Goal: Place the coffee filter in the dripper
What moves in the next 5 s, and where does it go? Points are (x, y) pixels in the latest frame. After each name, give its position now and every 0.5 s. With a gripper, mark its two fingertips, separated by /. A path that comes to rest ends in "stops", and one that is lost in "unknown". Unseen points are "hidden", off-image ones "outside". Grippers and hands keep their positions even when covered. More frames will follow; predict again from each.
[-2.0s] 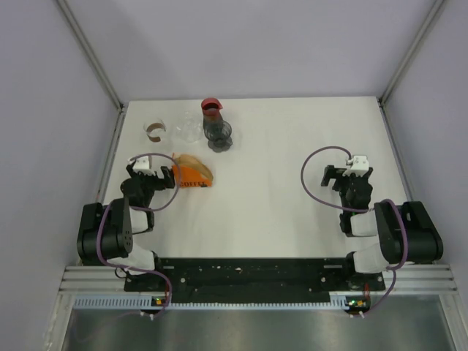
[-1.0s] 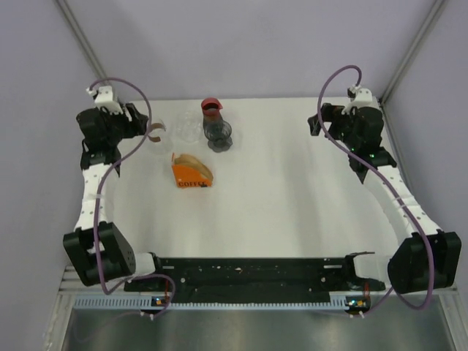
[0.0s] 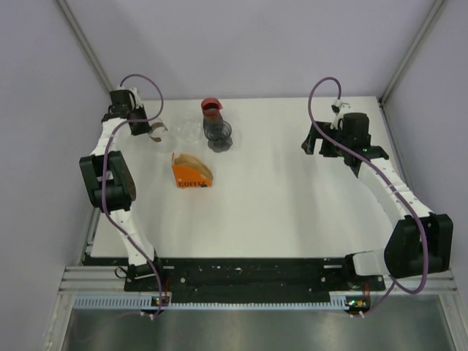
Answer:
glass carafe with brown collar: (159, 135) (206, 128) (245, 159) (249, 172) stops
smoky gray dripper: (219, 136) (219, 136) (219, 136) (219, 136) (219, 136) (219, 136) (222, 135) (222, 137) (230, 128) (245, 146) (249, 152)
robot's left gripper: (150, 131)/(150, 130) (172, 108)/(173, 108) (238, 149)/(239, 149) (241, 162)/(242, 162) (232, 146)/(250, 149) (200, 132)/(214, 129) (208, 133)/(211, 132) (210, 132)/(210, 132) (218, 116)/(218, 116) (239, 138)/(239, 138) (241, 143)/(241, 143)
robot's right gripper: (303, 146)/(326, 147) (304, 144)/(327, 145) (303, 144)/(326, 146) (301, 145)/(324, 147) (302, 144)/(325, 145) (302, 144)/(325, 145) (302, 145)/(325, 146) (295, 146)/(318, 145) (272, 140)/(293, 132) (273, 143)/(295, 135) (274, 143)/(296, 135)

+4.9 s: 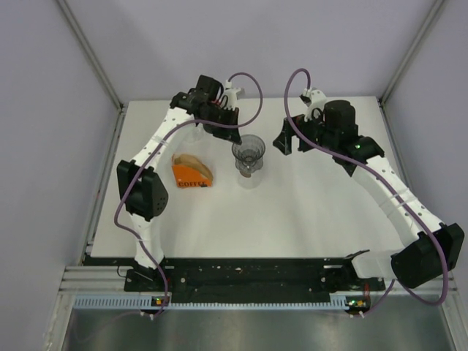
orange coffee filter box: (192, 173) (192, 173) (192, 173) (192, 173) (189, 179) (187, 187) (186, 190) stops
brown paper coffee filter: (194, 168) (194, 168) (194, 168) (194, 168) (191, 175) (188, 184) (187, 187) stops
robot's left gripper: (240, 143)/(240, 143) (232, 139)/(245, 143) (183, 123)/(200, 124) (168, 145)/(181, 146) (174, 155)/(174, 155) (171, 167)/(171, 167) (172, 170)/(172, 170) stops
robot's right gripper: (274, 143)/(296, 135) (274, 143)/(296, 135) (272, 144)/(294, 136) (230, 147)/(247, 130) (206, 162)/(216, 149) (189, 185)/(192, 180) (187, 183)/(191, 177) (187, 187)/(191, 182) (185, 188)/(188, 184) (179, 189)/(182, 185) (180, 188)/(183, 185)

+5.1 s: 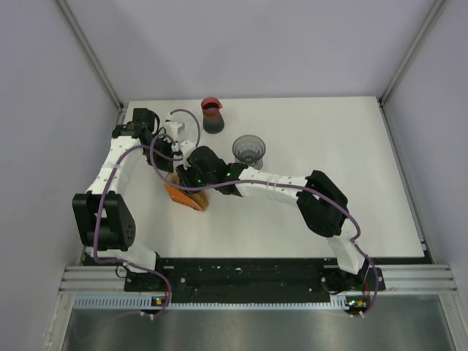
brown paper coffee filter: (188, 189) (188, 189) (188, 189) (189, 187) (211, 164) (240, 142) (238, 134) (236, 129) (236, 128) (242, 126) (247, 133)
robot's left gripper: (173, 171)/(173, 171) (173, 171)/(173, 171) (173, 171)/(173, 171) (167, 168)/(179, 173) (173, 139)/(187, 146) (201, 113)/(221, 125) (229, 119)/(247, 132) (231, 121)/(231, 121) (229, 118)/(229, 118) (226, 118)/(226, 118) (237, 135)/(237, 135)
robot's right gripper: (179, 188)/(183, 185) (179, 188)/(179, 188) (181, 185)/(181, 185) (186, 179)/(186, 179) (212, 147)/(213, 147) (244, 123)/(245, 123) (249, 114)/(249, 114) (247, 117)/(252, 118) (240, 126)/(242, 125) (255, 126)/(259, 126) (253, 134)/(261, 132)

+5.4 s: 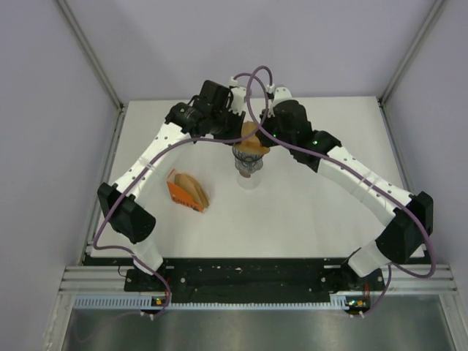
robot's left gripper: (237, 140)/(241, 142) (225, 135)/(240, 142) (218, 130)/(235, 136) (211, 134)/(228, 134) (217, 139)/(232, 137) (221, 143)/(234, 141) (230, 145)/(234, 144) (229, 144)/(234, 144) (226, 136)/(238, 137) (184, 118)/(201, 117) (147, 132)/(164, 127)
robot's right gripper: (257, 132)/(257, 132) (252, 134)/(257, 133) (250, 124)/(261, 120) (246, 135)/(246, 135) (244, 149)/(244, 149) (243, 156)/(243, 155) (241, 149)/(241, 149) (242, 143)/(243, 142) (245, 136)/(245, 136) (219, 163)/(219, 163) (218, 175)/(218, 175)

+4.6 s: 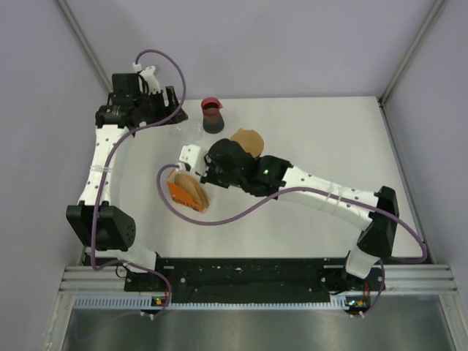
glass carafe with brown collar: hidden (247, 170) (251, 170) (260, 169) (284, 170) (290, 170) stops
smoky gray dripper: (246, 151) (246, 151) (251, 151) (263, 150) (290, 151) (296, 151) stops
brown paper coffee filter: (246, 145) (246, 145) (252, 144) (264, 143) (291, 143) (298, 144) stops
dark carafe with red top: (213, 116) (213, 116) (213, 116) (213, 116) (213, 116) (213, 116) (213, 116) (214, 115) (220, 120) (235, 152) (233, 170)
robot's left gripper: (170, 119)/(187, 117) (146, 134)/(162, 129) (146, 135)/(163, 129) (147, 134)/(164, 129) (149, 136)/(165, 130) (169, 117)/(186, 116) (188, 99)/(205, 99) (198, 103)/(205, 103) (207, 109)/(208, 109) (223, 139)/(223, 139) (226, 161)/(226, 161)
robot's right gripper: (211, 170)/(212, 169) (219, 175)/(219, 175) (229, 172)/(229, 172) (246, 176)/(246, 175) (273, 168)/(273, 168) (272, 165)/(272, 165) (247, 161)/(260, 147) (247, 165)/(260, 152) (249, 165)/(263, 152) (258, 136)/(280, 124) (256, 137)/(278, 125)

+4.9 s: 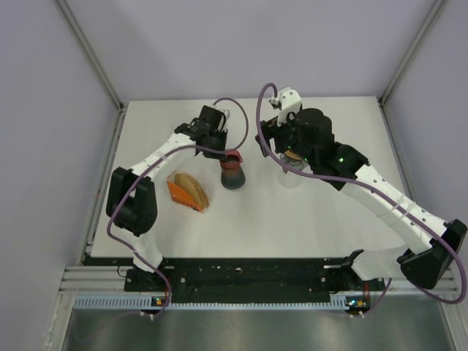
clear dripper: (190, 129) (190, 129) (190, 129) (190, 128) (190, 127) (206, 134) (227, 144) (233, 151) (235, 153) stops
robot's left gripper: (224, 158)/(224, 158) (224, 162)/(233, 163) (185, 125)/(205, 125) (166, 119)/(184, 118) (180, 122)/(181, 122) (185, 125)/(185, 125) (218, 131)/(218, 131) (225, 145)/(225, 145) (229, 146)/(229, 146) (218, 131)/(232, 138) (149, 120)/(170, 121)
robot's right gripper: (257, 137)/(278, 125) (255, 138)/(276, 126) (254, 141)/(275, 128) (252, 143)/(274, 129) (253, 145)/(274, 131) (253, 145)/(273, 132) (254, 146)/(274, 132) (256, 147)/(278, 132) (257, 147)/(278, 132) (257, 146)/(276, 133) (201, 175)/(210, 164)

